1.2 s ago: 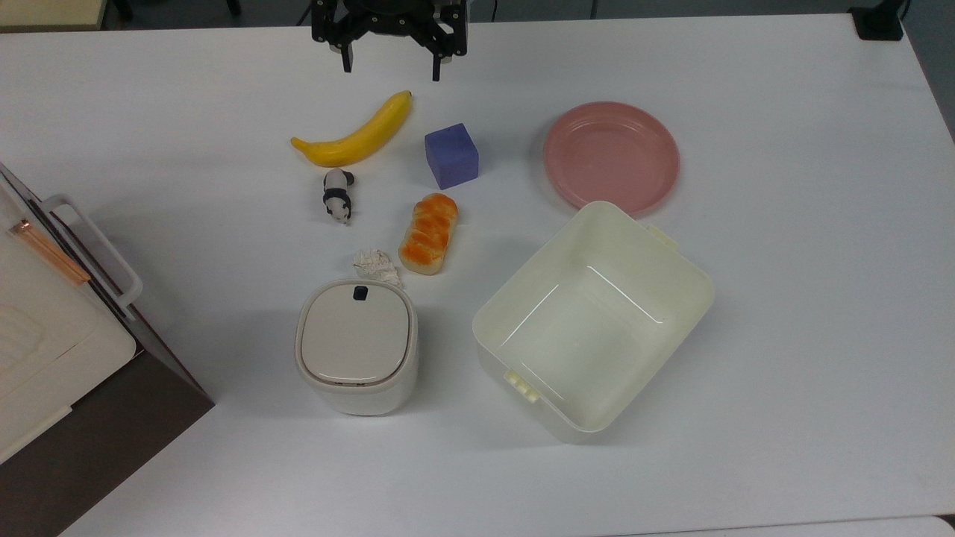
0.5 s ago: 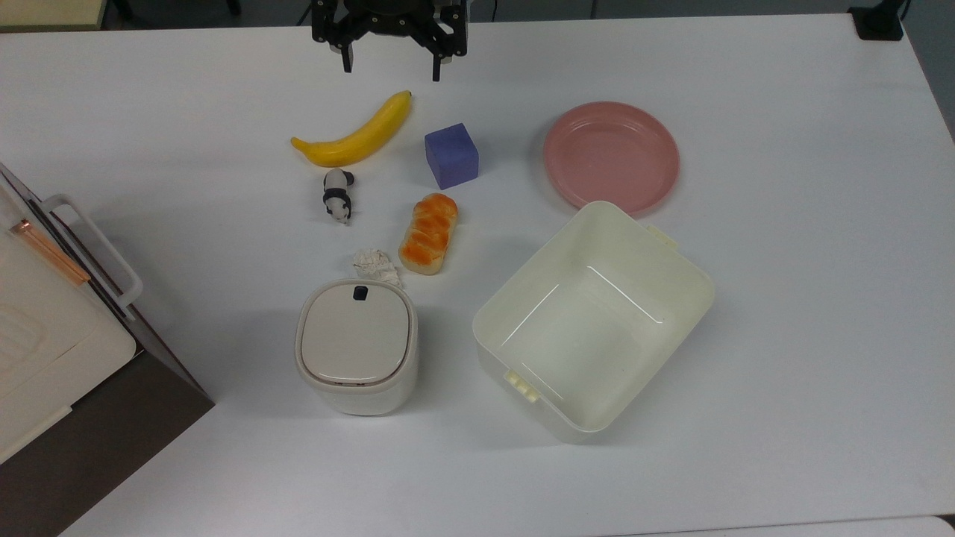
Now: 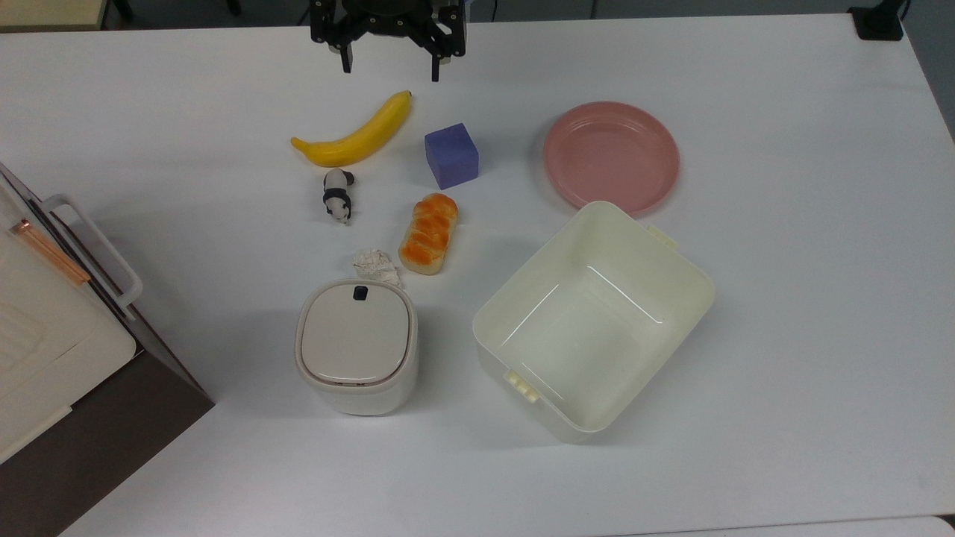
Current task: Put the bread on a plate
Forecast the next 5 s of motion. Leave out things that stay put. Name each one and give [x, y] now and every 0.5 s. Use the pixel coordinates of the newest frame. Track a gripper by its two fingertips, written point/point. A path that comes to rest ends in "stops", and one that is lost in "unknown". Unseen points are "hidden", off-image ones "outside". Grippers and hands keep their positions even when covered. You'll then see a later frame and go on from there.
golden bread roll: [428, 234] [428, 234] [428, 234] [428, 234] [428, 234] [428, 234] [431, 229] [503, 185] [587, 146] [645, 125] [646, 131]
black two-finger gripper: [346, 70]/[434, 79] [339, 88]/[424, 98] [355, 139]/[432, 153] [381, 188]/[449, 206] [401, 219]/[458, 237] [411, 226]/[453, 241] [419, 219]/[447, 230] [486, 174]/[516, 181] [567, 137]/[599, 138] [624, 122]/[657, 113] [624, 128]/[665, 116]

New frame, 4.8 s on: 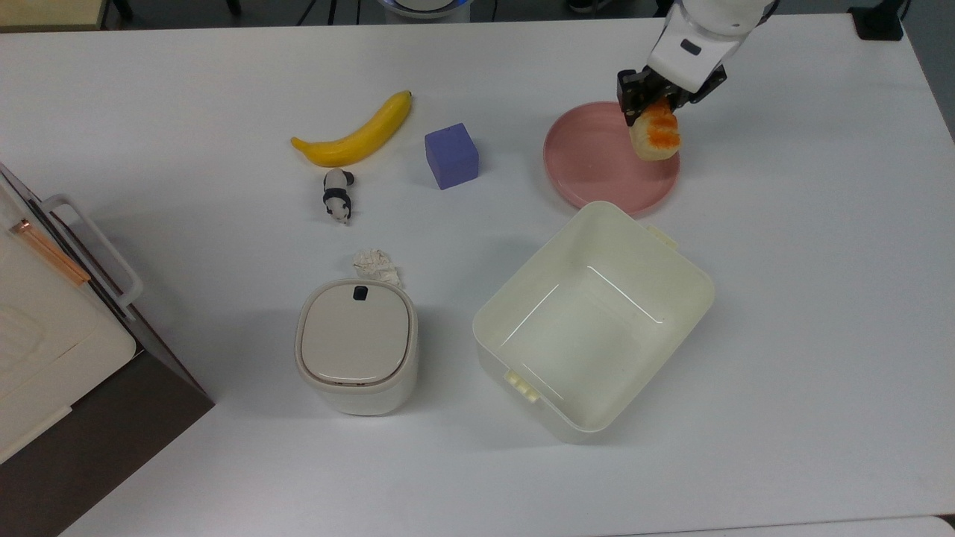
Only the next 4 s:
golden bread roll: [651, 124] [636, 146] stops
black two-finger gripper: [630, 124]/[666, 109] [611, 138]/[663, 131] [597, 137]/[661, 131] [528, 122]/[601, 122] [401, 93]/[484, 100] [355, 43]/[442, 51] [333, 28]/[422, 40] [334, 30]/[423, 42] [328, 42]/[419, 54]

